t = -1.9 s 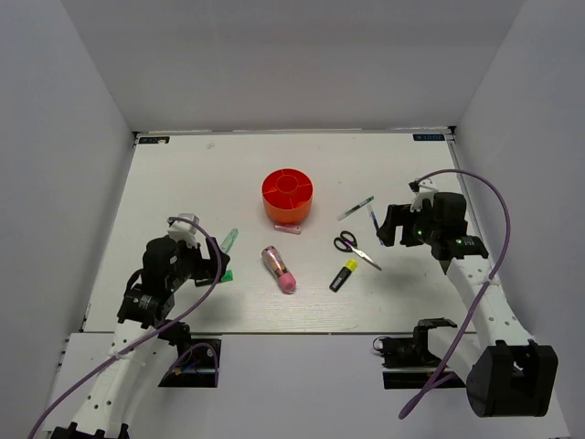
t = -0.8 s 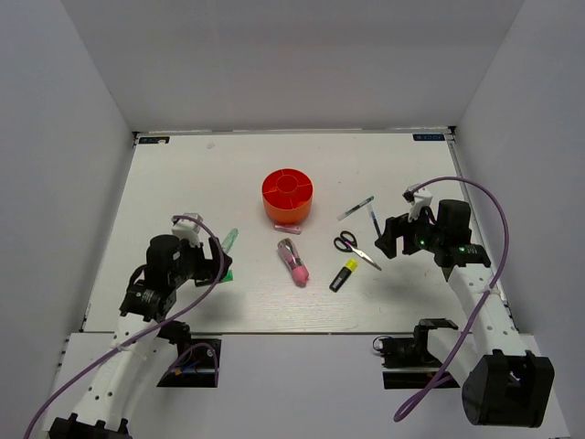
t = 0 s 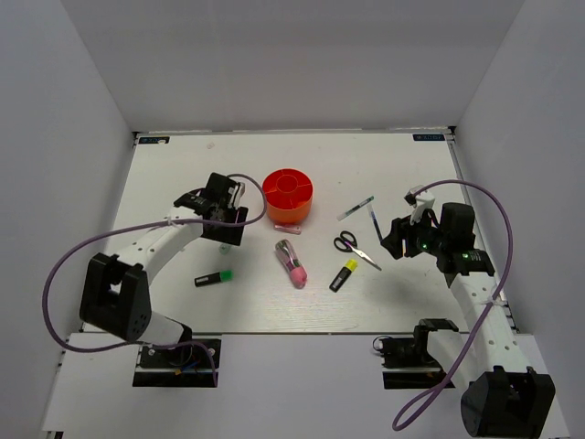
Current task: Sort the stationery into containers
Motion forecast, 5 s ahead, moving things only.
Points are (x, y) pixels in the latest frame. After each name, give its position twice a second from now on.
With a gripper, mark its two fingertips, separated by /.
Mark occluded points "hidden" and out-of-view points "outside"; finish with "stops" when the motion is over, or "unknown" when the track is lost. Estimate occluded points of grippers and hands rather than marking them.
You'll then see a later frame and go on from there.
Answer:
small translucent green cutter: (229, 241) (229, 241) (227, 241) (253, 206) (272, 182) (271, 181) (271, 178) hidden hidden hidden hidden
robot's left gripper: (215, 238)/(236, 243) (217, 240)/(234, 244) (223, 244)/(230, 245) (248, 207)/(254, 208) (272, 189)/(278, 188) (271, 197)/(277, 196) (272, 190)/(278, 188) (266, 195)/(282, 191) (265, 196)/(265, 196) (231, 252)/(239, 251) (188, 253)/(218, 251)
robot's right gripper: (382, 241)/(397, 234) (382, 241)/(398, 233) (382, 242)/(399, 234) (390, 238)/(390, 238) (390, 238)/(390, 238) (390, 238)/(390, 238) (390, 238)/(390, 238) (387, 240)/(392, 237) (387, 239)/(390, 238) (366, 243)/(373, 237) (315, 238)/(321, 226)

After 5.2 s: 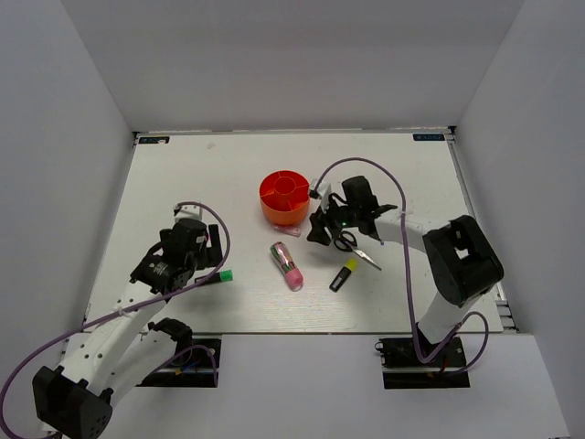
small translucent pink cutter: (287, 230) (287, 230) (287, 231) (288, 231) (294, 219) (294, 212) hidden hidden hidden hidden (283, 209)
robot's left gripper: (186, 254)/(215, 252) (185, 255)/(215, 253) (185, 255)/(215, 254) (185, 256)/(215, 254) (184, 256)/(214, 254) (184, 256)/(214, 254) (183, 256)/(214, 255) (183, 256)/(214, 254) (185, 256)/(214, 255) (206, 258)/(220, 258) (222, 258)/(240, 269)
robot's right gripper: (307, 238)/(314, 225) (295, 240)/(305, 226) (291, 238)/(299, 226) (295, 241)/(298, 236) (303, 222)/(306, 216) (296, 210)/(295, 203) (290, 207)/(288, 201) (289, 196)/(286, 189) (286, 206)/(277, 186) (281, 197)/(279, 185) (312, 244)/(327, 224)

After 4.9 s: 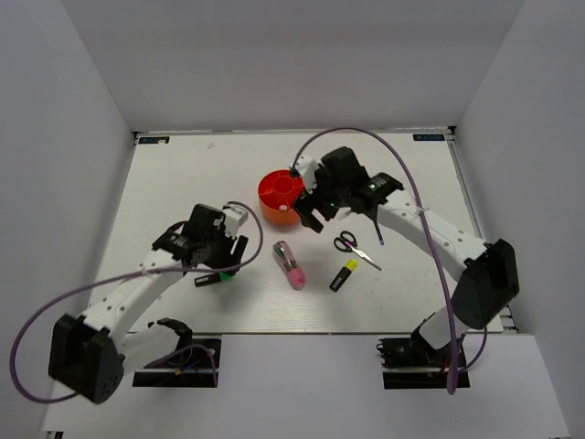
green-capped black highlighter: (214, 278) (214, 278) (212, 281) (214, 281) (251, 185) (259, 163) (260, 159) (264, 164) (269, 175) (270, 181) (270, 182)
robot's left gripper: (219, 257)/(239, 267) (222, 266)/(235, 277) (215, 275)/(227, 287) (216, 275)/(222, 280) (249, 176)/(257, 177) (262, 157)/(269, 156) (261, 153)/(268, 153) (262, 159)/(269, 159) (259, 164)/(269, 164) (263, 167)/(263, 167) (219, 239)/(243, 243)
robot's right gripper: (302, 224)/(317, 200) (325, 251)/(340, 235) (331, 243)/(345, 230) (336, 242)/(349, 230) (349, 238)/(349, 238) (349, 240)/(349, 240) (348, 241)/(350, 239) (346, 245)/(355, 236) (345, 246)/(359, 233) (352, 242)/(352, 242) (361, 281)/(352, 266)

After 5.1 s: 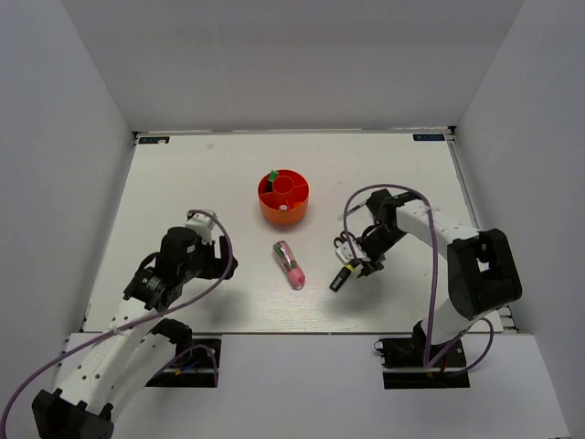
yellow-capped black highlighter: (343, 275) (343, 275) (343, 274) (317, 240) (270, 192) (253, 156) (257, 162) (257, 170) (259, 173) (258, 176) (257, 178)
robot's left gripper: (212, 258)/(236, 262) (206, 264)/(232, 267) (205, 262)/(230, 266) stops
robot's right gripper: (356, 277)/(346, 264) (346, 286)/(333, 275) (340, 279)/(335, 275) (303, 229)/(301, 222) (257, 183)/(258, 177) (247, 154)/(249, 148) (249, 166)/(249, 160) (253, 170)/(253, 165) (254, 173)/(253, 168) (253, 176)/(253, 171) (250, 179)/(249, 174)

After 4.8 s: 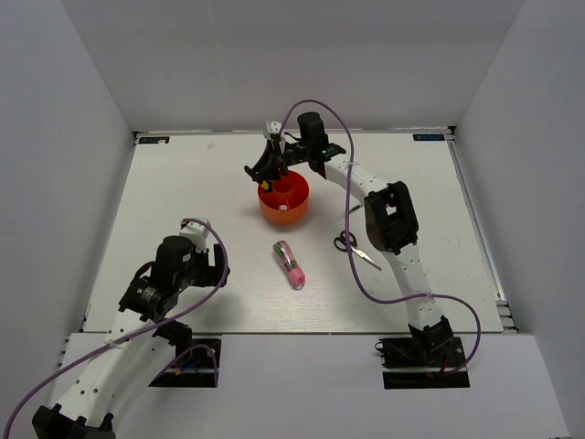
yellow-capped black highlighter: (257, 177) (256, 179) (256, 181) (257, 184) (259, 187) stops
robot's left gripper: (201, 265)/(228, 269) (201, 265)/(228, 269) (201, 265)/(228, 269) (201, 265)/(228, 269) (201, 265)/(228, 269) (201, 265)/(228, 269) (212, 257)/(212, 257) (222, 193)/(222, 193) (233, 171)/(233, 171) (243, 180)/(243, 180) (246, 182)/(246, 182)
robot's right gripper: (251, 178)/(250, 173) (250, 179)/(249, 174) (251, 181)/(250, 176) (253, 183)/(252, 176) (256, 185)/(255, 177) (258, 182)/(256, 173) (265, 151)/(265, 151) (340, 193)/(340, 193) (364, 230)/(364, 230) (369, 228)/(369, 228) (369, 228)/(373, 226)

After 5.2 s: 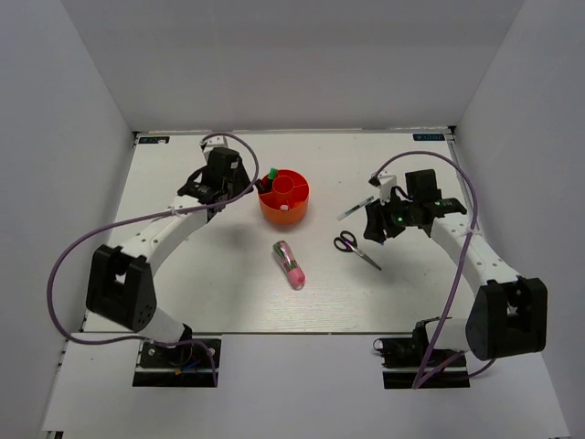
blue pen with clear cap: (376, 224) (376, 224) (376, 224) (376, 224) (377, 220) (352, 203) (311, 161) (296, 146) (287, 153) (290, 164) (298, 180)
robot's left gripper: (231, 189)/(248, 184) (230, 250)/(249, 248) (215, 268)/(222, 268) stops
robot's right gripper: (365, 235)/(376, 227) (359, 243)/(376, 231) (370, 219)/(379, 216) (370, 214)/(377, 212) (375, 213)/(375, 213) (344, 185)/(344, 185) (299, 140)/(299, 140) (291, 133)/(291, 133) (281, 143)/(281, 143) (282, 153)/(284, 149) (299, 153)/(301, 150)

